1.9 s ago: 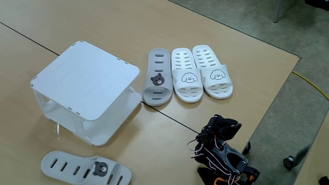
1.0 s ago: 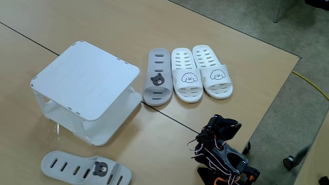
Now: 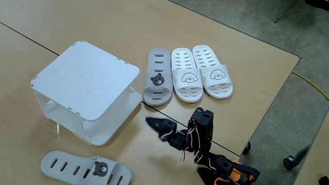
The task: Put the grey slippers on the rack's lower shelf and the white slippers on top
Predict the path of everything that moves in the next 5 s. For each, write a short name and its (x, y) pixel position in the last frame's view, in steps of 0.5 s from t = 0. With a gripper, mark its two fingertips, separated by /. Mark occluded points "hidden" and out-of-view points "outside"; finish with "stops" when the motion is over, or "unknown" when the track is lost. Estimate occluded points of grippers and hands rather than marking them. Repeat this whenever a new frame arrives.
grey bear slipper: (86, 169) (86, 169) (86, 169) (86, 169) (99, 163) (112, 157) (124, 142) (134, 121) (128, 110) (98, 113) (84, 117)
gripper: (146, 119)/(146, 119) (133, 162)/(133, 162) (114, 172)/(118, 179) (103, 171)/(105, 178) (92, 164)/(93, 168) (107, 147)/(107, 147) (136, 126)/(136, 126) (141, 114)/(141, 115) (138, 113)/(138, 114) (101, 112)/(101, 113) (84, 106)/(84, 108)

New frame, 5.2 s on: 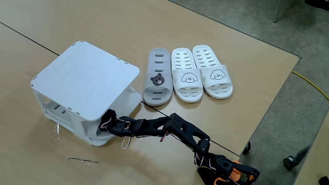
grey bear slipper: (158, 77) (158, 77) (158, 77) (158, 77) (157, 77) (157, 76) (162, 68) (178, 74) (157, 96) (140, 115) (124, 112)
gripper: (85, 112)/(85, 120) (104, 118)/(106, 126) (147, 116)/(147, 116) (154, 91)/(154, 91) (156, 77)/(154, 83) (159, 74)/(156, 79) (162, 67)/(162, 67) (185, 68)/(185, 69) (157, 95)/(156, 95) (144, 113)/(144, 114) (136, 108)/(136, 108)

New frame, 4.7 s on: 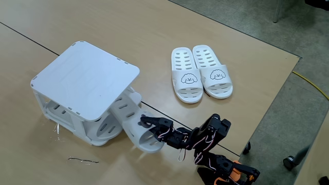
grey bear slipper: (134, 121) (118, 106) (111, 98) (106, 92) (109, 94) stops
white puppy slipper: (187, 76) (187, 76) (187, 76) (187, 76) (187, 76) (187, 76) (187, 76) (187, 76) (185, 71) (187, 45) (168, 27)
gripper: (141, 118)/(141, 118) (126, 101)/(126, 102) (113, 83)/(113, 84) (123, 85)/(122, 93) (140, 89)/(139, 97) (154, 100)/(154, 100) (192, 93)/(190, 96) (189, 79)/(185, 86) (190, 65)/(187, 72) (191, 41)/(191, 41) (177, 23)/(176, 23)

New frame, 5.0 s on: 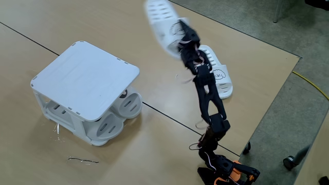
white puppy slipper: (168, 27) (91, 67) (79, 79) (70, 86) stops
white puppy slipper: (213, 72) (213, 72) (213, 72) (213, 72) (213, 72) (213, 72) (213, 72) (213, 72) (213, 72) (213, 67) (213, 53)
gripper: (177, 23)/(176, 23) (106, 56)/(106, 56) (80, 71)/(80, 72) (80, 77)/(80, 84) (85, 77)/(87, 87) (121, 63)/(120, 66) (167, 81)/(166, 82) (207, 94)/(206, 94) (221, 77)/(218, 83) (222, 64)/(218, 70) (223, 47)/(223, 47)

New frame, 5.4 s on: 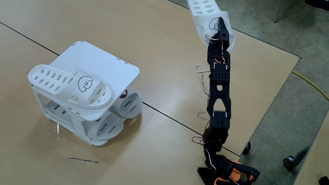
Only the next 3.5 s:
white puppy slipper: (211, 20) (140, 51) (105, 59) (90, 62) stops
gripper: (219, 19)/(219, 19) (160, 49)/(160, 50) (123, 49)/(123, 50) (106, 52)/(106, 52) (111, 54)/(110, 61) (128, 64)/(128, 67) (183, 76)/(183, 76) (231, 113)/(231, 113)

